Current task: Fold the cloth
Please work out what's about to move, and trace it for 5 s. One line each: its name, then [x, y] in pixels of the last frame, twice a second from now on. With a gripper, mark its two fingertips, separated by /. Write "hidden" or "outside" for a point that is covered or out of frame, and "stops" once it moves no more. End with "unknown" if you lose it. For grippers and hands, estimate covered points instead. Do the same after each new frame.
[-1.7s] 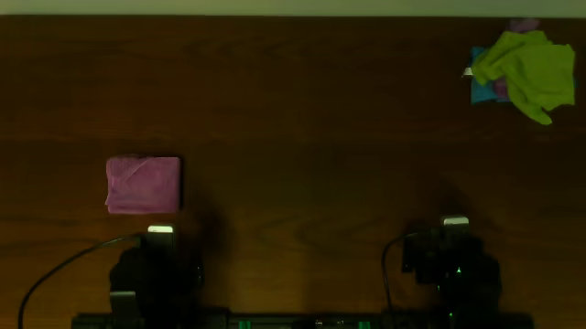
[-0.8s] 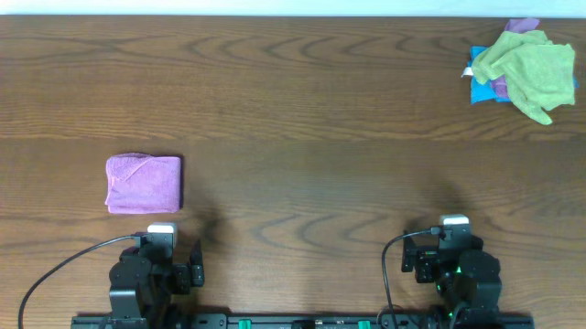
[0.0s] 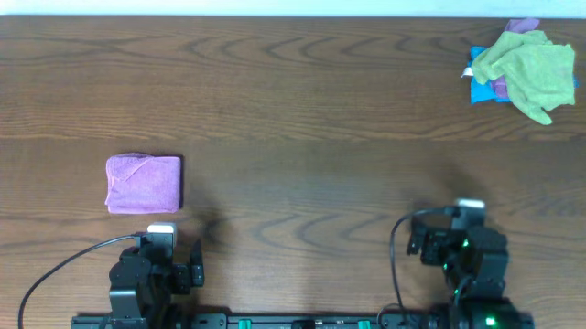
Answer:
green cloth: [545, 76] [545, 76] [545, 76] [545, 76] [545, 76] [545, 76] [543, 76] [540, 76] [520, 81] [429, 105] [351, 108]
robot's right gripper: [415, 216]/[462, 222] [466, 147]/[515, 163] [497, 114]/[544, 134] [509, 88]/[553, 107] [517, 57]/[554, 80] [491, 46]/[526, 65] [488, 59]/[510, 72] [500, 69]/[500, 69] [496, 61]/[496, 61] [395, 84]/[395, 84] [306, 95]/[306, 95]

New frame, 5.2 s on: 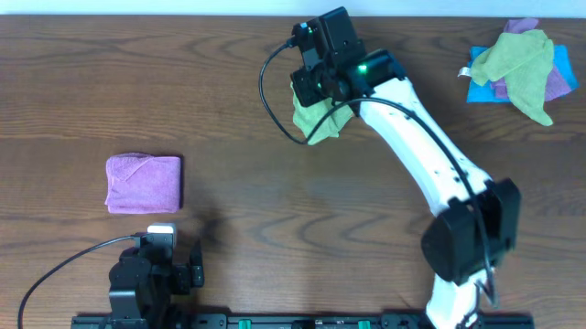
green cloth: [325, 107] [313, 102] [306, 103] [306, 103] [306, 103] [306, 103] [306, 103] [307, 102] [318, 93] [329, 83] [332, 85]
robot's left gripper: [152, 242]/[198, 244] [152, 242]/[198, 244] [152, 242]/[198, 244] [152, 242]/[198, 244] [152, 242]/[198, 244] [152, 242]/[198, 244] [152, 242]/[198, 244] [152, 242]/[198, 244] [151, 226]/[198, 229] [165, 211]/[209, 214] [168, 207]/[209, 208]
robot's right gripper: [302, 80]/[302, 80] [288, 64]/[288, 64] [260, 78]/[297, 63] [325, 56]/[362, 51] [336, 74]/[364, 78] [325, 78]/[349, 81] [322, 83]/[339, 86] [323, 89]/[325, 90] [326, 78]/[326, 78] [346, 37]/[346, 37] [346, 59]/[346, 59]

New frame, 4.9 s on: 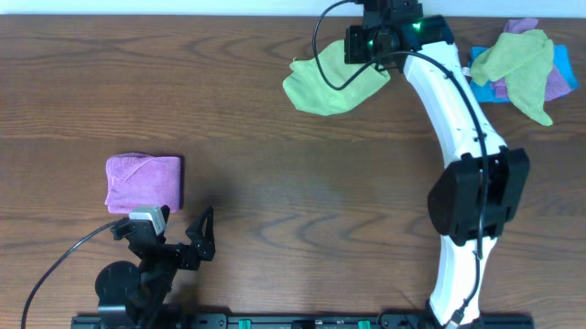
green cloth: [336, 80] [317, 107] [298, 134] [287, 154] [289, 160] [291, 167] [291, 170] [291, 170] [291, 170] [296, 165] [303, 158]
robot's left gripper: [169, 207]/[210, 208] [164, 207]/[205, 206] [162, 207]/[203, 205] [164, 208]/[204, 205] [177, 200]/[209, 189] [206, 193]/[234, 179] stops
robot's right gripper: [349, 49]/[349, 49] [312, 100]/[312, 100] [279, 161]/[279, 161] [285, 166]/[302, 156] [262, 135]/[285, 119] [262, 139]/[284, 125] [266, 141]/[282, 131] [263, 140]/[283, 129] [270, 141]/[281, 136] [275, 127]/[275, 127] [306, 111]/[306, 111]

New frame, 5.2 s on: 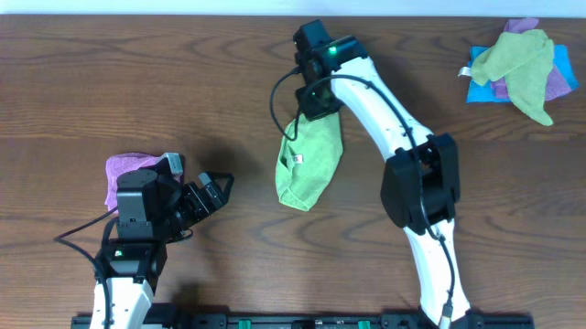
green cloth: [309, 155] [312, 153] [312, 153] [312, 153] [312, 153] [313, 154] [319, 148] [334, 155] [345, 169] [351, 170] [354, 171]
robot's left gripper: [204, 194]/[231, 177] [204, 193]/[230, 173] [214, 173]/[246, 156] [211, 176]/[244, 159] [211, 176]/[244, 159] [211, 176]/[244, 159] [214, 177]/[246, 159] [238, 172]/[270, 158] [254, 178]/[287, 165] [270, 189]/[303, 175] [271, 187]/[303, 173]
robot's right gripper: [318, 112]/[322, 110] [323, 137]/[346, 131] [297, 157]/[314, 152] [292, 165]/[306, 162] [293, 162]/[293, 162] [308, 151]/[308, 151] [354, 151]/[354, 151] [385, 161]/[385, 161] [390, 193]/[390, 193] [418, 195]/[438, 201] [412, 165]/[441, 168]

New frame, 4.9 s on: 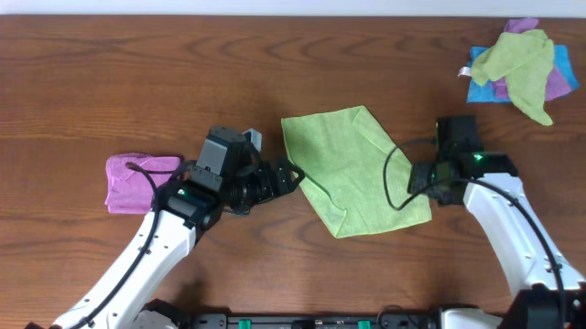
robot's left gripper: [270, 188]/[303, 174] [271, 187]/[303, 173] [272, 187]/[304, 174] [272, 188]/[305, 174] [273, 188]/[305, 174] [273, 188]/[305, 174] [274, 189]/[306, 175] [279, 185]/[309, 171] [288, 199]/[327, 195] [308, 187]/[349, 187] [282, 189]/[326, 190]
robot's right gripper: [414, 178]/[442, 184] [374, 129]/[400, 124] [348, 125]/[371, 115] [349, 126]/[368, 118] [351, 129]/[365, 122] [368, 116]/[369, 116] [392, 104]/[400, 101] [395, 111]/[427, 105] [431, 103]/[470, 109] [416, 144]/[452, 153] [357, 168]/[386, 168]

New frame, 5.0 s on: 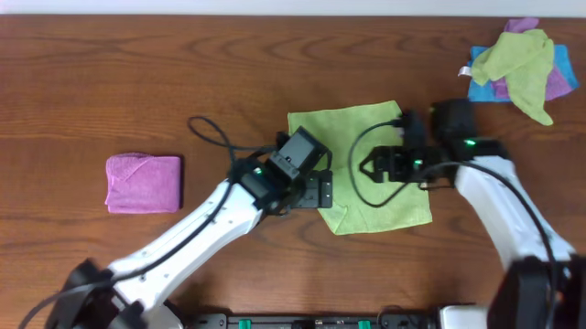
green cloth: [361, 167] [361, 167] [361, 167] [360, 168] [358, 169] [348, 175] [343, 178] stops
robot's left gripper: [282, 189]/[326, 190] [226, 186]/[274, 180] [192, 187]/[237, 169] [184, 191]/[229, 171] [172, 195]/[216, 172] [168, 194]/[213, 171] [169, 203]/[212, 178] [195, 232]/[225, 204] [239, 225]/[268, 203] [258, 226]/[288, 204] [270, 237]/[299, 212]
robot's right gripper: [357, 168]/[386, 168] [324, 173]/[350, 169] [316, 188]/[336, 186] [306, 196]/[321, 193] [305, 201]/[305, 201] [259, 213]/[273, 208] [290, 199]/[308, 198] [374, 205]/[397, 206] [390, 231]/[415, 239] [402, 227]/[428, 243] [399, 220]/[423, 237]

